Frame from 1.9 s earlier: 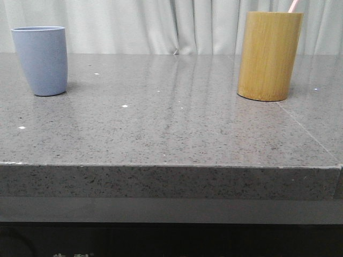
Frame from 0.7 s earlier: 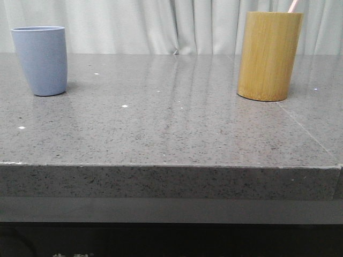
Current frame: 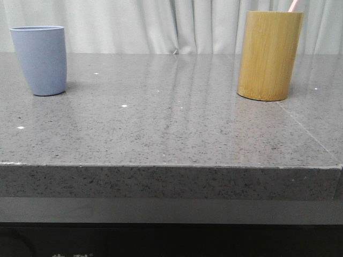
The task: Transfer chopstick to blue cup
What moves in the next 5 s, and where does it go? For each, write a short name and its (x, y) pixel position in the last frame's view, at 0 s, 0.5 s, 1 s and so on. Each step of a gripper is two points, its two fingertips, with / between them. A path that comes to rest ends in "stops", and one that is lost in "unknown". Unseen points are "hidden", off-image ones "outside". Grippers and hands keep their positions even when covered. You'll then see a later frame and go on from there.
blue cup: (42, 60) (42, 60) (42, 60) (42, 60) (42, 60) (42, 60) (42, 60) (40, 59) (48, 30) (88, 44) (128, 58)
black gripper: outside outside outside outside outside outside (45, 52)/(81, 54) (58, 51)/(66, 52) (65, 22)/(72, 22) (105, 36)/(112, 36) (145, 50)/(152, 50)

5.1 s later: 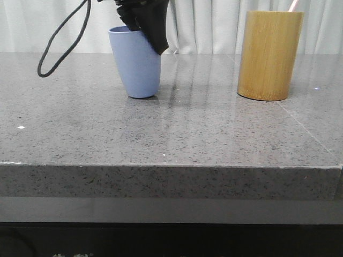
blue cup: (137, 62) (142, 63) stops
black gripper: (154, 53)/(161, 54) (158, 54)/(166, 54) (148, 45)/(179, 46) outside outside outside outside outside outside outside outside

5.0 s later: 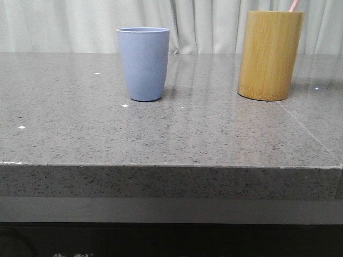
pink chopstick: (288, 16) (285, 16) (282, 13) (283, 6) hidden hidden hidden (143, 17) (141, 23) (139, 25) (138, 25)

